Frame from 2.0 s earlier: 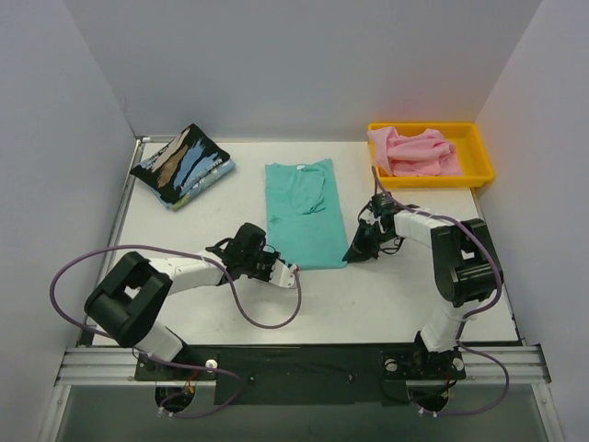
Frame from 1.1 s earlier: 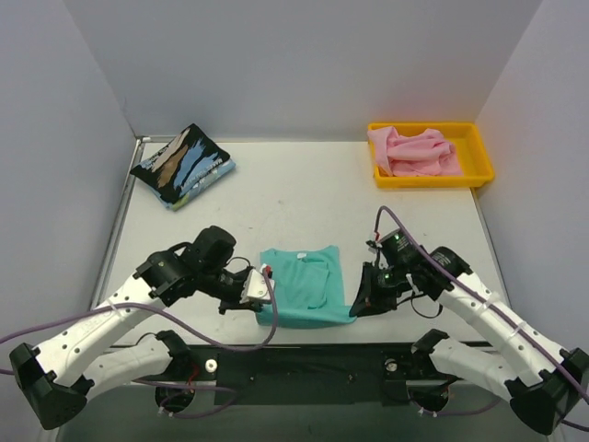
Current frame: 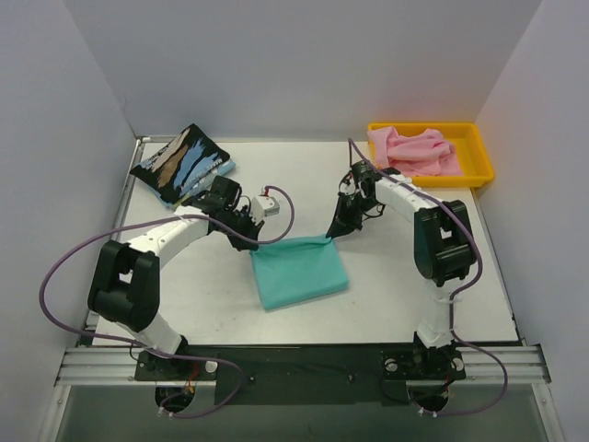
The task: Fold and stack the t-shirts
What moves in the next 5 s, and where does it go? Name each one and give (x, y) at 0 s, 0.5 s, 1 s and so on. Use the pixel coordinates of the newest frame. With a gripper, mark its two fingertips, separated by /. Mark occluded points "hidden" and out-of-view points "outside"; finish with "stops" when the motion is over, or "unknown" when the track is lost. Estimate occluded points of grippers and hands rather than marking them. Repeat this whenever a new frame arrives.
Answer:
teal t-shirt: (299, 271) (299, 263) (298, 261) (299, 260) (297, 257) (297, 257) (297, 256) (292, 251) (261, 234) (264, 201) (268, 200)
robot's left gripper: (257, 247)/(257, 247) (256, 232)/(262, 242) (260, 222)/(260, 223) (258, 241)/(258, 241) (249, 206)/(260, 212) (241, 248)/(258, 245) (256, 260)/(269, 254) (264, 255)/(264, 255) (231, 237)/(231, 237) (239, 191)/(239, 191) (248, 185)/(248, 185)
robot's right gripper: (327, 236)/(329, 238) (324, 225)/(334, 231) (330, 216)/(332, 217) (318, 224)/(320, 225) (328, 201)/(338, 204) (330, 234)/(349, 239) (323, 252)/(337, 258) (322, 250)/(324, 251) (309, 219)/(329, 228) (337, 237)/(359, 247) (344, 239)/(367, 248)

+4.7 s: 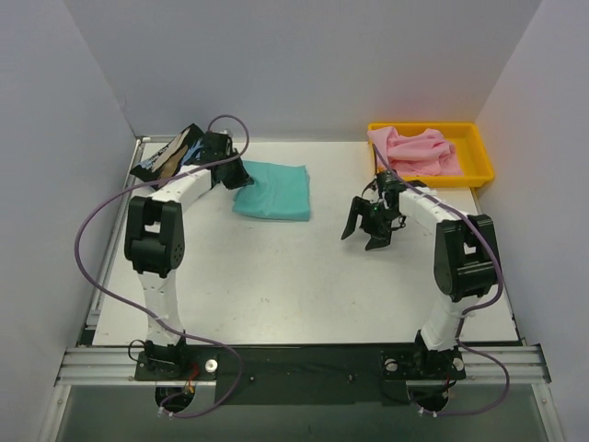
teal t-shirt: (273, 191) (264, 208) (259, 216) (253, 217) (254, 216) (260, 211) (267, 193) (261, 165) (232, 147) (218, 146) (204, 143)
robot's left gripper: (251, 182)/(251, 182) (236, 218)/(236, 218) (230, 229)/(230, 229) (215, 236)/(224, 229) (208, 231)/(222, 221) (230, 222)/(230, 222) (248, 183)/(248, 183) (249, 149)/(249, 149) (213, 135)/(213, 135) (195, 136)/(195, 136) (179, 132)/(179, 132)
robot's right gripper: (342, 239)/(365, 248) (333, 227)/(356, 235) (287, 202)/(289, 203) (289, 219)/(292, 220) (291, 201)/(303, 205) (303, 222)/(319, 227) (339, 226)/(356, 234) (351, 240)/(368, 247) (356, 247)/(374, 254) (358, 250)/(376, 256) (359, 253)/(377, 259)

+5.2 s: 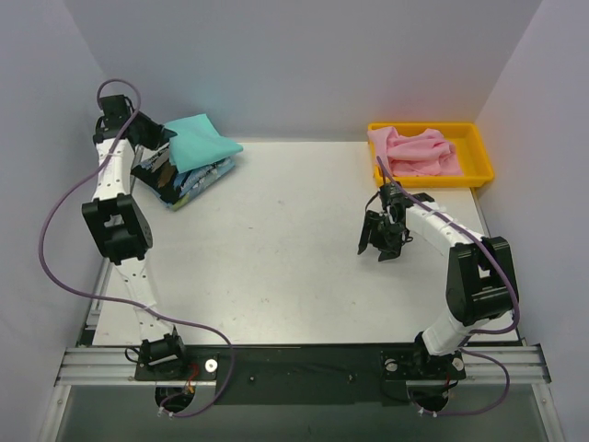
teal t-shirt: (200, 143) (193, 151) (184, 157) (180, 161) stops
robot's left gripper: (174, 135)/(174, 135) (166, 157)/(166, 157) (154, 166)/(154, 166) (148, 172)/(149, 171) (132, 167)/(135, 166) (161, 180)/(161, 180) (195, 127)/(197, 128) (219, 153)/(220, 154) (227, 136)/(249, 145) (197, 220)/(223, 231) (175, 246)/(204, 250)
robot's right gripper: (359, 253)/(378, 259) (360, 255)/(379, 260) (360, 256)/(379, 261) (360, 256)/(379, 261) (360, 255)/(379, 260) (361, 253)/(380, 258) (363, 254)/(382, 259) (367, 255)/(386, 260) (385, 244)/(407, 251) (385, 252)/(415, 258) (387, 256)/(417, 262)

